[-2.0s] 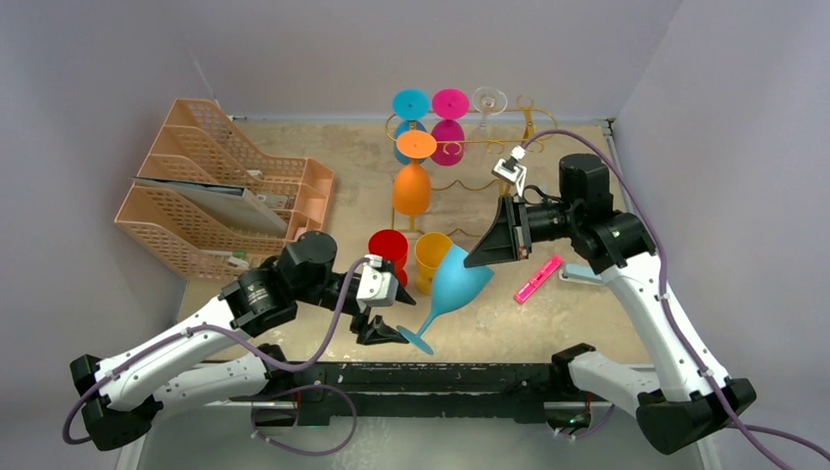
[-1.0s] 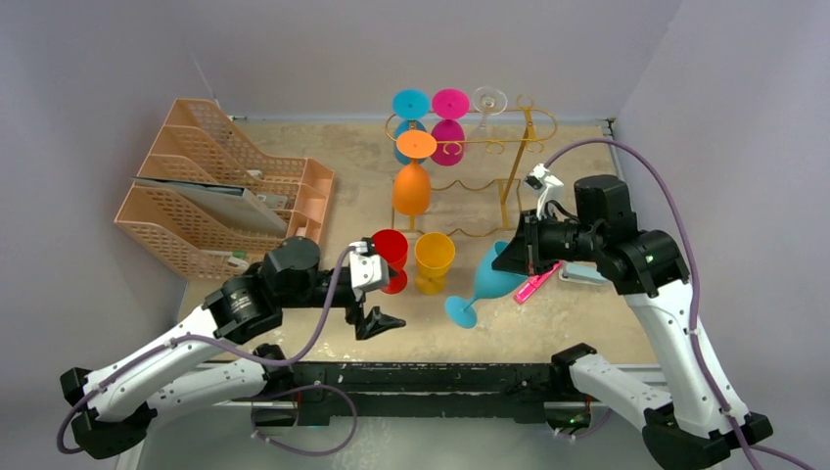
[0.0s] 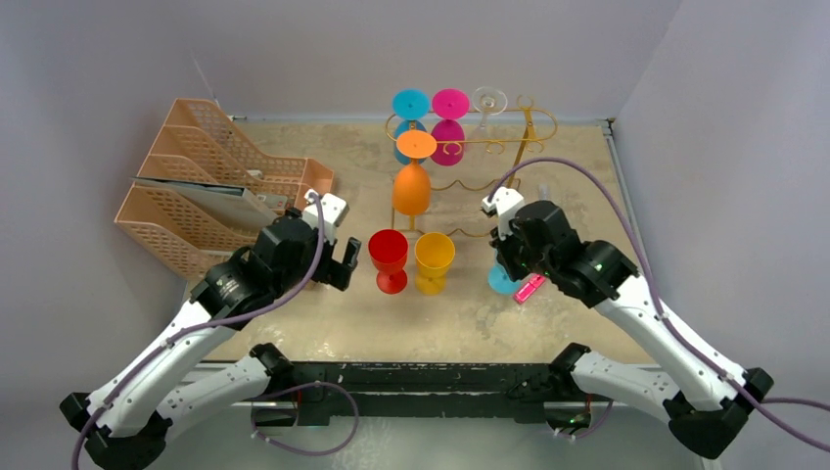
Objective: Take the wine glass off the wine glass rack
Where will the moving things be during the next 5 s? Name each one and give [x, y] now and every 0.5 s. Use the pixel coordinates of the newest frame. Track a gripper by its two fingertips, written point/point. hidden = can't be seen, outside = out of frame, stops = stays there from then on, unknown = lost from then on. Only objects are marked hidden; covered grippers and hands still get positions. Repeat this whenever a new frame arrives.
blue plastic wine glass: [512, 262] [496, 258] [483, 257] [472, 256] stops
robot's left gripper: [316, 241]/[356, 262] [313, 233]/[353, 250] [311, 235]/[350, 252] [309, 234]/[347, 250] stops
robot's right gripper: [499, 257]/[499, 257] [476, 250]/[476, 250] [466, 254]/[466, 254] [460, 256]/[460, 256] [459, 256]/[460, 256] [460, 256]/[462, 255] [459, 252]/[459, 252] [457, 251]/[457, 251] [456, 247]/[461, 243] [444, 244]/[450, 240] [431, 245]/[437, 241]

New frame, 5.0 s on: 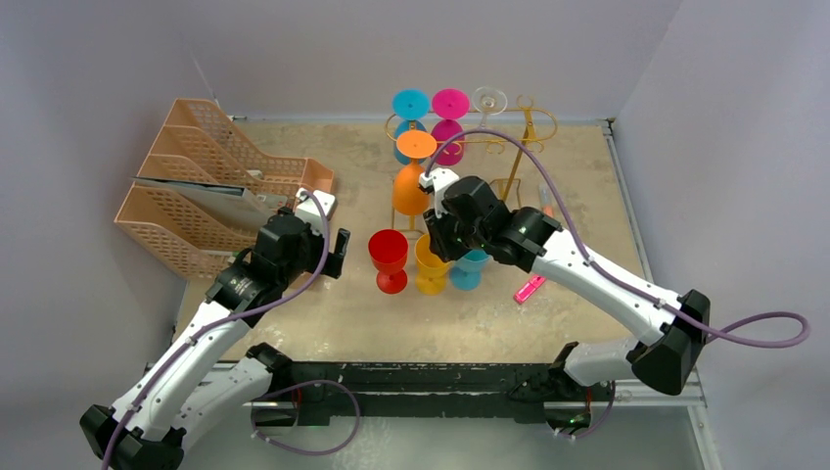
robot's right gripper: [432, 247]/[438, 243] [423, 205]/[436, 200] [421, 149]/[440, 151] [426, 143]/[444, 148] [425, 144]/[439, 148] [422, 143]/[433, 147] [423, 140]/[427, 142] [424, 141]/[429, 144] [425, 137]/[426, 138] stops

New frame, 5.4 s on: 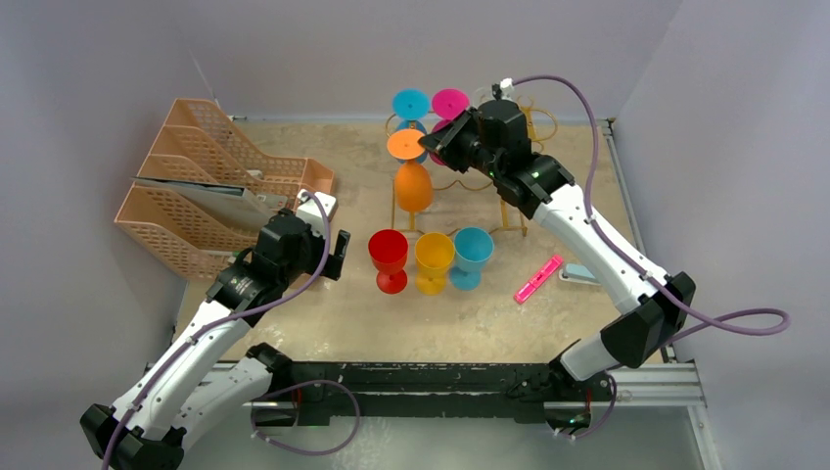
orange plastic wine glass: [411, 177] [413, 177] [417, 174] [421, 171] [418, 178] [414, 186] [418, 195] [435, 219] [441, 234] stops
robot's left gripper: [305, 238]/[342, 253] [306, 240]/[343, 255] [306, 240]/[343, 256] [306, 240]/[343, 256] [305, 240]/[342, 256] [302, 239]/[339, 254] [301, 237]/[341, 253] [325, 225]/[361, 245] [393, 243]/[398, 269] [427, 267]/[428, 286] [433, 261]/[433, 265]
robot's right gripper: [422, 140]/[424, 142] [420, 136]/[420, 136] [422, 139]/[422, 139] [424, 135]/[424, 135] [421, 140]/[421, 140] [413, 151]/[413, 151] [404, 166]/[404, 166] [437, 208]/[437, 208] [445, 232]/[445, 232] [439, 232]/[439, 232] [439, 236]/[439, 236]

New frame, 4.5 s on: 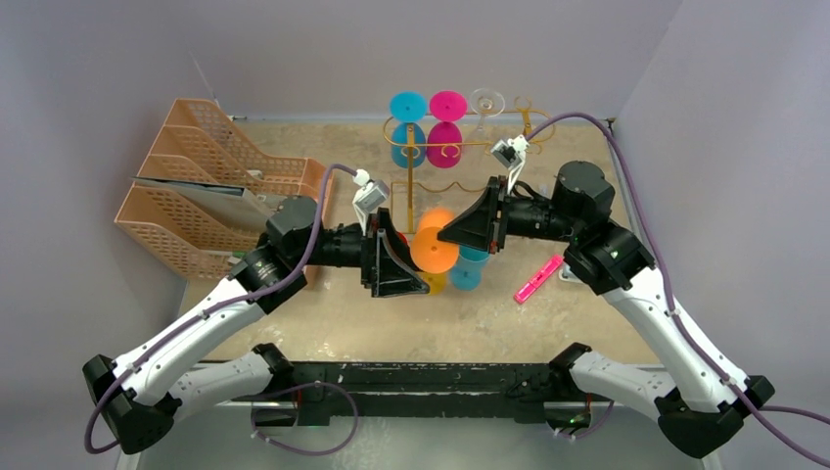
orange plastic wine glass: [436, 235] [436, 238] [436, 240] [438, 238] [440, 235] [436, 231] [426, 226] [412, 232] [405, 245] [406, 258] [406, 268]
robot's left gripper: [428, 266]/[429, 285] [433, 261]/[433, 264] [431, 262]/[431, 265] [431, 263]/[432, 273] [439, 268]/[439, 271] [439, 269]/[439, 270] [420, 271]/[421, 273] [409, 285]/[409, 287] [397, 297]/[397, 299] [392, 321]/[391, 323] [386, 329]/[385, 331]
robot's right gripper: [438, 232]/[438, 232] [439, 236]/[439, 236] [440, 237]/[440, 237] [442, 241]/[442, 241] [443, 241]/[443, 241] [445, 240]/[447, 236] [461, 229]/[474, 218] [478, 217]/[500, 216] [448, 227]/[469, 224] [429, 225]/[446, 224] [409, 236]/[414, 238]

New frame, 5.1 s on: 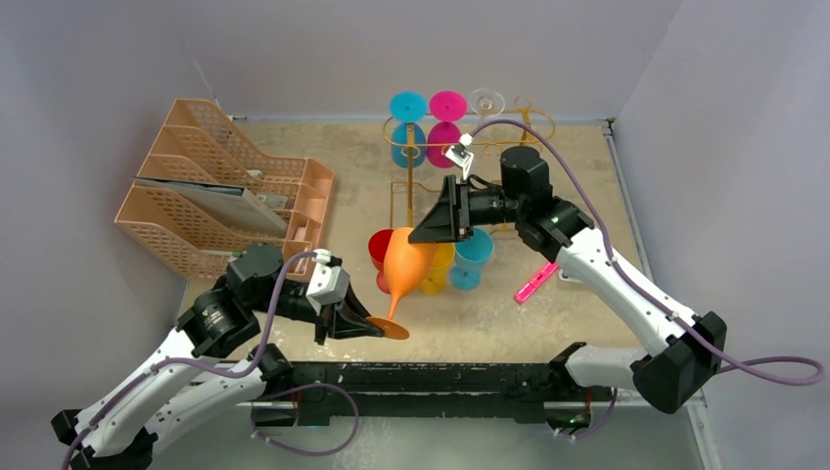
orange plastic wine glass: [406, 269] [410, 275] [413, 275] [414, 275] [416, 276] [420, 282] [430, 286] [476, 281] [535, 260] [535, 258] [514, 247]
robot's left gripper: [386, 329]/[385, 331] [383, 333]/[383, 335] [384, 331]/[384, 333] [384, 329]/[383, 331] [386, 325]/[385, 331] [389, 316]/[384, 338] [392, 311]/[381, 354] [357, 258]/[374, 299] [327, 246]/[361, 276] [315, 248]/[354, 270] [309, 246]/[349, 265]
robot's right gripper: [409, 238]/[414, 239] [412, 242]/[412, 243] [413, 245]/[413, 246] [414, 246]/[414, 246] [417, 248]/[417, 248] [421, 257]/[421, 257] [426, 264]/[426, 264] [466, 274]/[466, 274] [528, 245]/[528, 245] [520, 243]/[520, 243] [503, 234]/[503, 234]

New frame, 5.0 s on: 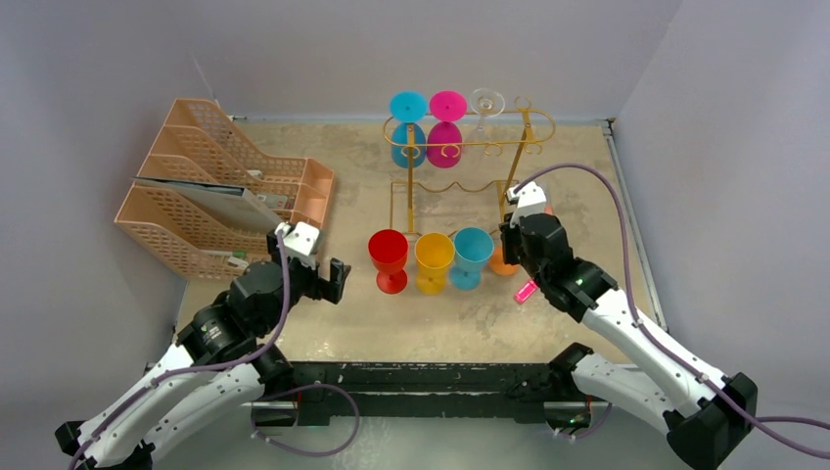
robot's right gripper: [503, 234]/[503, 234] [499, 239]/[499, 239] [501, 240]/[501, 240] [498, 240]/[498, 240] [497, 240]/[498, 239] [494, 240]/[498, 239] [494, 238]/[498, 237] [496, 235]/[500, 234] [497, 227]/[510, 224] [481, 191]/[495, 186] [474, 126]/[495, 124]

